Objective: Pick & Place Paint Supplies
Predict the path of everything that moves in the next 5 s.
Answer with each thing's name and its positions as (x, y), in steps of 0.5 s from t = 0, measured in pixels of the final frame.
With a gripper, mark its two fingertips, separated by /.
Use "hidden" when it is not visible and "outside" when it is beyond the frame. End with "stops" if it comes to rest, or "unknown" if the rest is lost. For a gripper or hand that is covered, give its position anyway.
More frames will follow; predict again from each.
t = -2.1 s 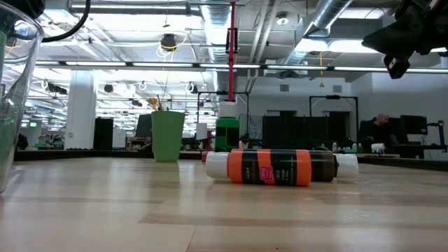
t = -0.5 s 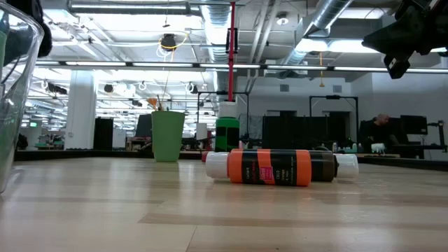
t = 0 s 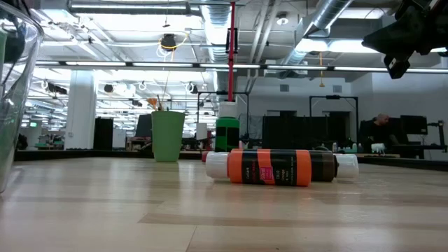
bright green paint bottle: (227, 137) (227, 137) (227, 137) (227, 137) (227, 137) (227, 137) (227, 137) (227, 128) (228, 116) hidden hidden
robot's left gripper: outside outside (233, 38)/(230, 16) (243, 81)/(238, 69) (245, 100)/(236, 91) (243, 106)/(235, 101) (237, 110)/(231, 107) (236, 110)/(232, 108) (223, 14)/(221, 6) outside outside

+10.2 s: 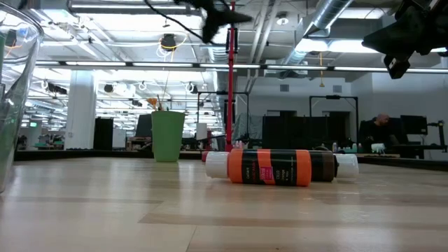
dark green paint bottle: hidden hidden hidden hidden hidden hidden hidden hidden hidden (181, 159) (165, 159)
robot's left gripper: (255, 18)/outside (288, 82)/(297, 63) (287, 139)/(297, 132) (274, 160)/(283, 157) (246, 155)/(251, 153) (260, 134)/(263, 129) (260, 153)/(265, 152) (251, 161)/(254, 162) (222, 158)/(222, 158) (166, 162)/(162, 161) (154, 135)/(145, 129)

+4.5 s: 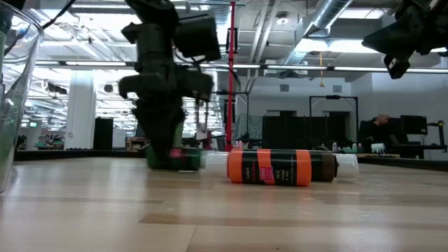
dark green paint bottle: (181, 159) (165, 159) (166, 159) (166, 159) (166, 159) (164, 159) (177, 96) hidden hidden hidden hidden
robot's left gripper: (166, 162)/(162, 161) (154, 135)/(145, 129) (203, 124)/(201, 114) (203, 157)/(199, 155) (199, 161)/(194, 161) (196, 167)/(193, 167) (207, 129)/(207, 126) outside outside outside outside

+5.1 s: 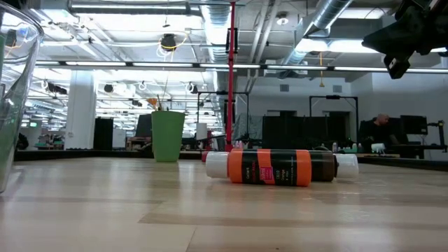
robot's left gripper: outside outside outside outside outside outside outside outside outside outside (158, 44)/(159, 39)

